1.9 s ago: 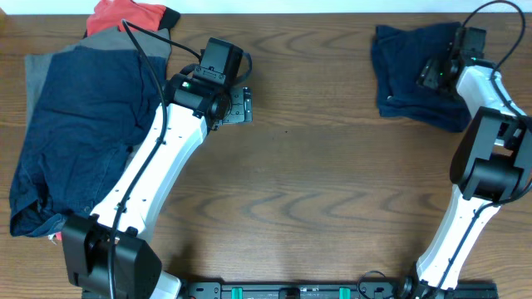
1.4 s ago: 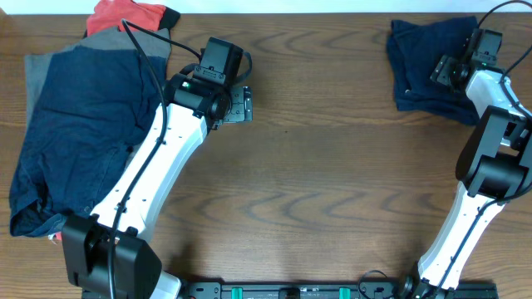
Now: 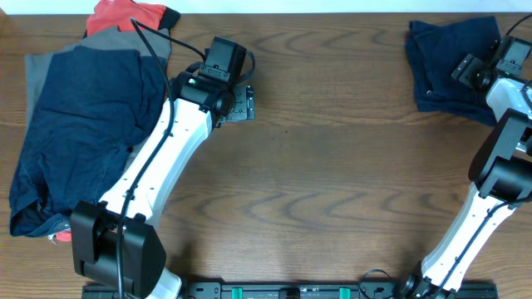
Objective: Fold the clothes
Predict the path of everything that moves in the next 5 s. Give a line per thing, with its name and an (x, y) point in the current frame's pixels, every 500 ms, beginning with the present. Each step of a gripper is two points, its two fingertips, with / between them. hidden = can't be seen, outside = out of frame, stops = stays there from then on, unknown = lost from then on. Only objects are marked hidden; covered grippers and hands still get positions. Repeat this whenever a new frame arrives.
folded navy shorts: (456, 69) (445, 62) stops
robot's right gripper: (462, 68)/(489, 84) (448, 60)/(474, 75) (439, 58)/(470, 75) (473, 12)/(516, 28) (455, 51)/(501, 65) (451, 76)/(497, 92) (425, 84)/(482, 80) (385, 152)/(432, 142) (370, 172)/(414, 159) stops

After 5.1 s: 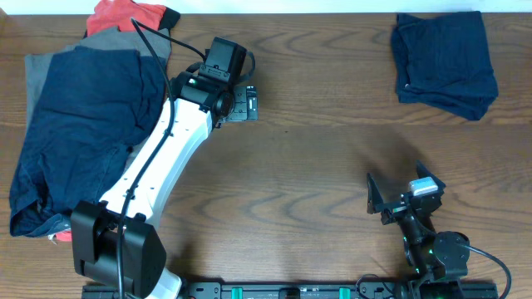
robot's left gripper: (206, 104)/(247, 105) (205, 104)/(246, 104) (193, 85)/(236, 82) (135, 85)/(182, 76) (135, 130)/(181, 128) (136, 151)/(182, 151) (140, 160)/(185, 159) (146, 169)/(188, 167) stops

